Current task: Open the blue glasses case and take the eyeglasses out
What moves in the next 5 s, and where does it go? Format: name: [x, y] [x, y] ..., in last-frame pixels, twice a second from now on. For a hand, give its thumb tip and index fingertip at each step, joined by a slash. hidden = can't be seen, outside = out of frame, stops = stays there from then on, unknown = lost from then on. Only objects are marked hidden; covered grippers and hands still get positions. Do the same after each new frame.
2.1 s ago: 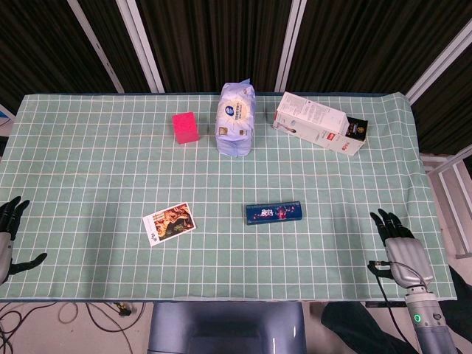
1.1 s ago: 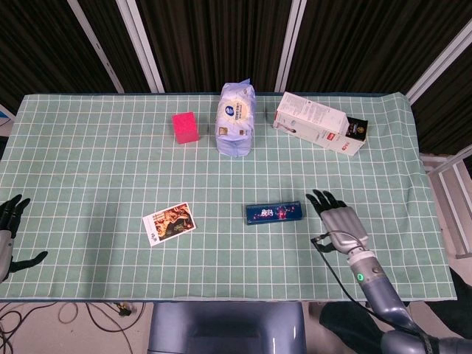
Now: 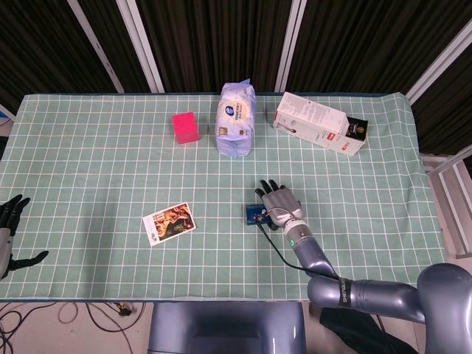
blue glasses case: [274, 212] [274, 212] [274, 212] [275, 212] [275, 211] [276, 210] [276, 206] [275, 202] stops
right robot hand: [268, 223]/[256, 190] [264, 222]/[255, 198] [264, 223]/[256, 201] [265, 222]/[257, 201] [265, 221]/[257, 201] [265, 219]/[257, 199] [258, 208]/[256, 187] [257, 205]/[252, 177] [258, 214]/[249, 182] [265, 229]/[254, 198] [263, 240]/[251, 211]

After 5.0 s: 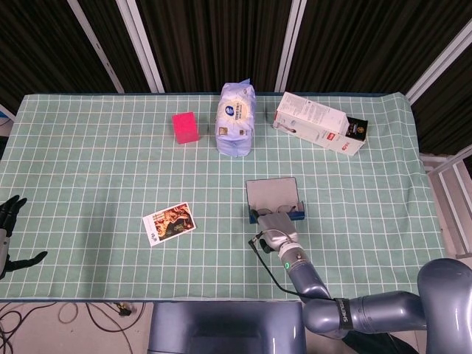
blue glasses case: [274, 200] [274, 200] [265, 208] [267, 223] [280, 230] [286, 226] [287, 223] [293, 220] stops
thin-framed eyeglasses: [275, 212] [275, 212] [273, 218] [279, 222] [289, 219] [292, 214] [292, 210] [294, 207] stops
right robot hand: [263, 240]/[251, 211] [263, 243]/[253, 213] [268, 255]/[259, 229] [292, 262]/[285, 238] [310, 250]/[305, 229] [310, 237]/[306, 225] [311, 237]/[306, 222] [312, 229]/[309, 215] [308, 225]/[306, 208] [304, 221]/[302, 199] [302, 211]/[303, 189]

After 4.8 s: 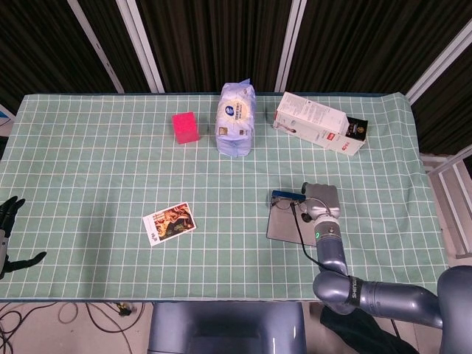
blue glasses case: [296, 218] [296, 218] [296, 218] [296, 219] [295, 222] [294, 224] [294, 223] [290, 219] [282, 214] [276, 213] [272, 210]
thin-framed eyeglasses: [294, 206] [294, 206] [294, 206] [294, 206] [294, 209] [294, 211] [293, 211] [289, 206] [279, 203] [273, 203] [272, 226]
right robot hand: [303, 215]/[303, 189] [301, 206]/[302, 189] [299, 204]/[300, 191] [299, 205]/[299, 192] [299, 208]/[299, 195] [300, 210]/[300, 197] [299, 209]/[300, 197] [294, 205]/[294, 192] [284, 202]/[283, 188] [278, 201]/[277, 187] [275, 200]/[273, 185]

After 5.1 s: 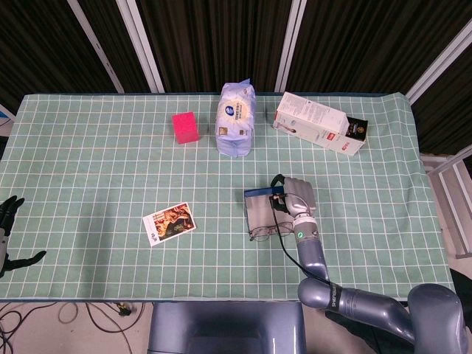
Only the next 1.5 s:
blue glasses case: [271, 209] [268, 199] [267, 194] [267, 193]
right robot hand: [274, 200]/[272, 185] [271, 189]/[269, 175] [268, 189]/[271, 158] [289, 218]/[291, 171]

